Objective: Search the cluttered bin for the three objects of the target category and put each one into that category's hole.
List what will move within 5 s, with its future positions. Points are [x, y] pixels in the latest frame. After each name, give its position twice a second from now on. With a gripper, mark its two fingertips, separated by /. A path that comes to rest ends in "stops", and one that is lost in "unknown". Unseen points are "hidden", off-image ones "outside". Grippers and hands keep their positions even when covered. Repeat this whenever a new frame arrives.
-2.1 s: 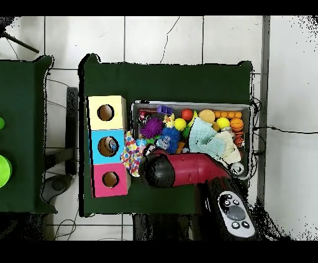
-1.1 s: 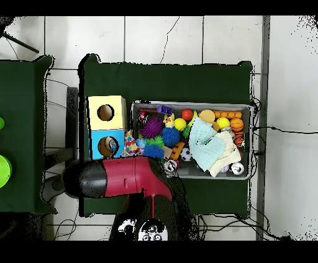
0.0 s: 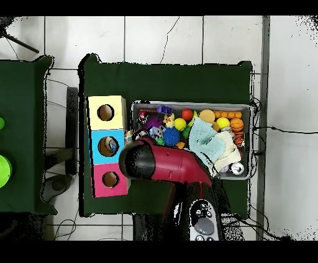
small light blue plush toy: [157, 133] [142, 136] [117, 150] [127, 140] [142, 132] [132, 141] [113, 156] [115, 155] [126, 142] [125, 140] [122, 140]
gripper: [149, 136]/[154, 140] [133, 140]/[137, 145] [110, 154]/[115, 159] [121, 143]/[126, 148] [136, 132]/[141, 137] [128, 140]/[132, 145] [107, 159]/[111, 164] [107, 158]/[112, 163] [121, 143]/[125, 148] [119, 141]/[123, 146] [116, 141]/[119, 146]

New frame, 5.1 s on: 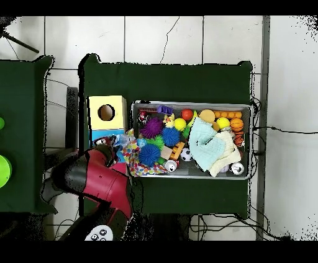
small light blue plush toy: [122, 140] [120, 140] [119, 140] [118, 140] [116, 141] [116, 140] [116, 142] [115, 143] stops
gripper: [115, 140]/[118, 146] [115, 140]/[118, 145] [115, 140]/[117, 146] [113, 140]/[115, 146] [110, 140]/[113, 146] [109, 140]/[111, 146] stops

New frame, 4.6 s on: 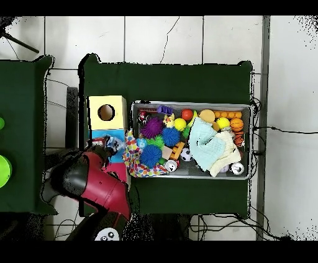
gripper: [108, 141]/[110, 147] [108, 141]/[110, 147] [110, 141]/[112, 146] [112, 140]/[115, 145] stops

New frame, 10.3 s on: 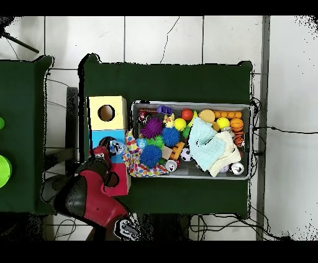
gripper: [112, 142]/[115, 149] [112, 141]/[115, 149] [112, 141]/[115, 149] [112, 141]/[115, 149] [112, 141]/[115, 147] [112, 141]/[115, 147] [109, 140]/[113, 145] [105, 141]/[110, 145] stops

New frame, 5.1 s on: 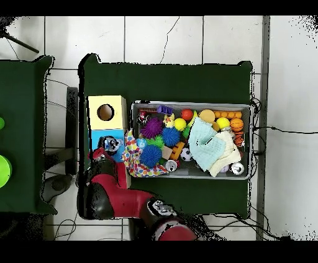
small light blue plush toy: [112, 144] [106, 148] hidden hidden hidden hidden hidden [115, 121] [112, 125] [114, 132] [116, 133]
gripper: [105, 141]/[109, 146] [99, 155]/[104, 161] [99, 182]/[104, 189] [116, 161]/[120, 169] [118, 155]/[123, 162] [117, 141]/[121, 148] [114, 131]/[118, 138] [107, 125]/[111, 132] [101, 128]/[105, 134] [106, 134]/[109, 142] [107, 135]/[109, 142]

